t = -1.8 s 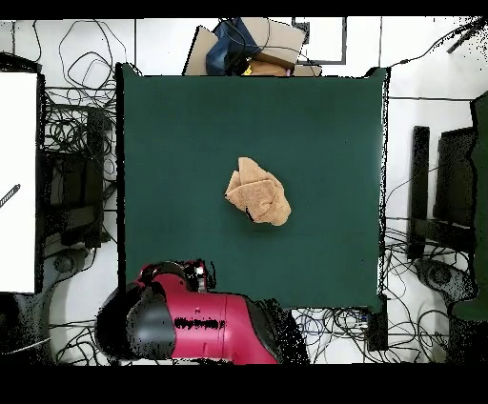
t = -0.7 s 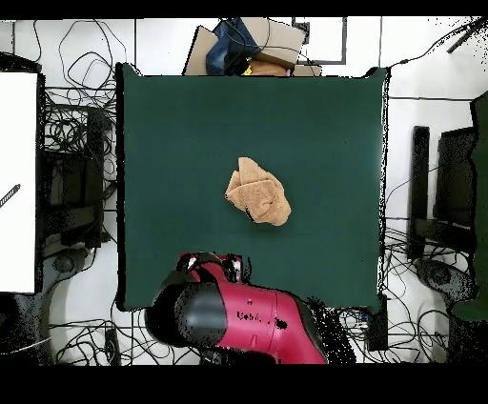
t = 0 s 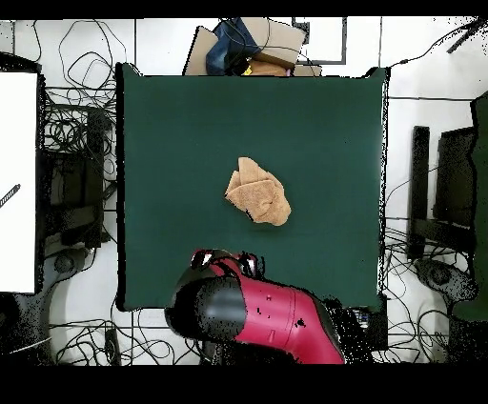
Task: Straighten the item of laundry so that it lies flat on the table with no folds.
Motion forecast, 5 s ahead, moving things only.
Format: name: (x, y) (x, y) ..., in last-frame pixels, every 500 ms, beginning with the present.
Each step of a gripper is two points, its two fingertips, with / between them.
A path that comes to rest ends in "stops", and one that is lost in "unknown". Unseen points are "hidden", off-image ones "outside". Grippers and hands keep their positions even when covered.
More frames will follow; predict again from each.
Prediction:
gripper: (222, 251)/(240, 252) (228, 249)/(247, 252) (228, 250)/(247, 252) (225, 260)/(243, 263) (221, 278)/(239, 280) (222, 284)/(240, 286) (226, 266)/(244, 268) (230, 238)/(248, 240) (232, 218)/(250, 219) (230, 212)/(247, 213) (229, 214)/(246, 215)

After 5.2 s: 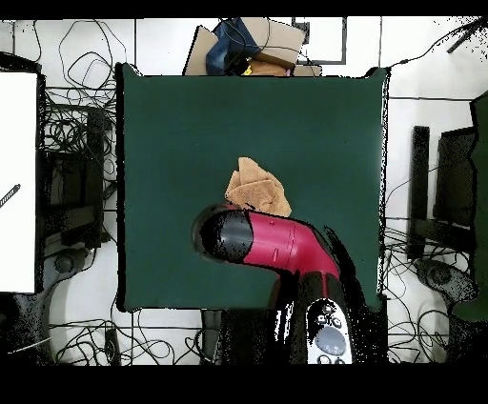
gripper: (230, 213)/(246, 214) (231, 212)/(248, 213) (234, 207)/(251, 208) (237, 205)/(254, 206) (239, 203)/(255, 205) (244, 201)/(260, 203) (251, 194)/(267, 196) (249, 175)/(264, 176) (249, 167)/(265, 168) (253, 168)/(269, 169) (255, 163)/(271, 164)

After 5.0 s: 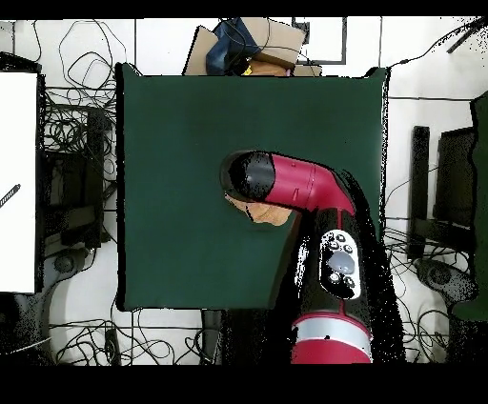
gripper: (255, 163)/(271, 164) (255, 164)/(271, 166) (254, 168)/(269, 170) (253, 169)/(268, 171) (252, 169)/(267, 170) (252, 168)/(266, 170) (251, 172)/(266, 174) (249, 180)/(264, 183) (254, 185)/(269, 188) (260, 187)/(274, 190) (258, 191)/(272, 194)

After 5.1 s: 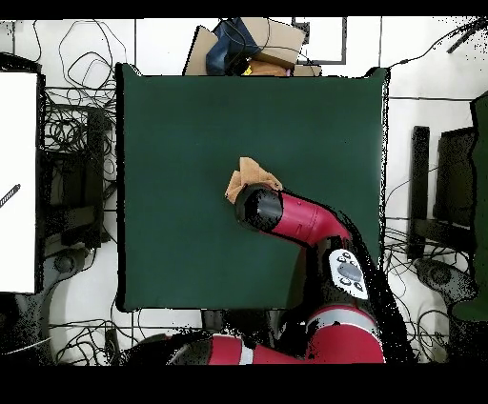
gripper: (258, 191)/(272, 194) (257, 192)/(272, 194) (264, 193)/(264, 193) (264, 193)/(264, 193) (262, 192)/(262, 192) (260, 190)/(260, 190) (259, 189)/(261, 190) (253, 188)/(268, 191) (260, 190)/(274, 193) (268, 191)/(282, 195) (268, 187)/(282, 190)

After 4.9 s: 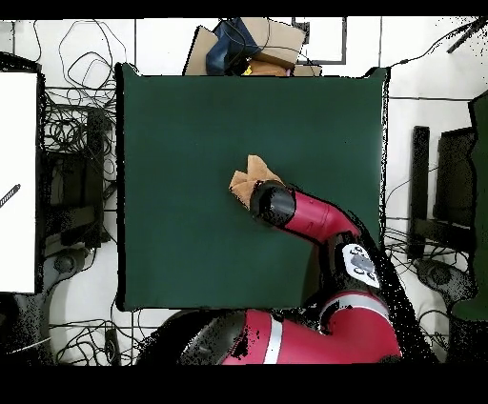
gripper: (268, 187)/(282, 191) (269, 185)/(282, 188) (275, 187)/(275, 187) (275, 187)/(275, 187) (268, 177)/(269, 177) (261, 171)/(275, 174) (259, 176)/(274, 179) (259, 177)/(274, 179) (259, 176)/(274, 179) (256, 178)/(271, 180) (252, 171)/(267, 173)

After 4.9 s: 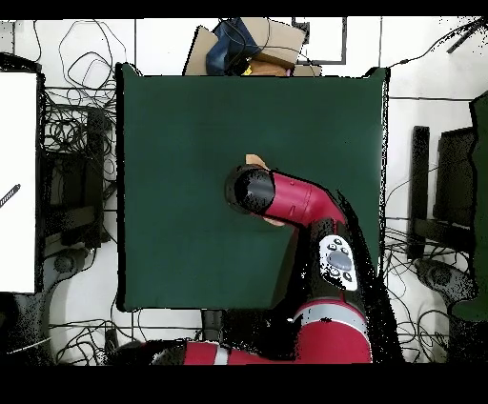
gripper: (252, 173)/(267, 175) (256, 162)/(271, 164) (270, 160)/(285, 164) (274, 163)/(289, 166) (267, 174)/(282, 178) (258, 186)/(273, 189) (256, 194)/(270, 197) (256, 195)/(271, 198) (259, 197)/(274, 200) stops

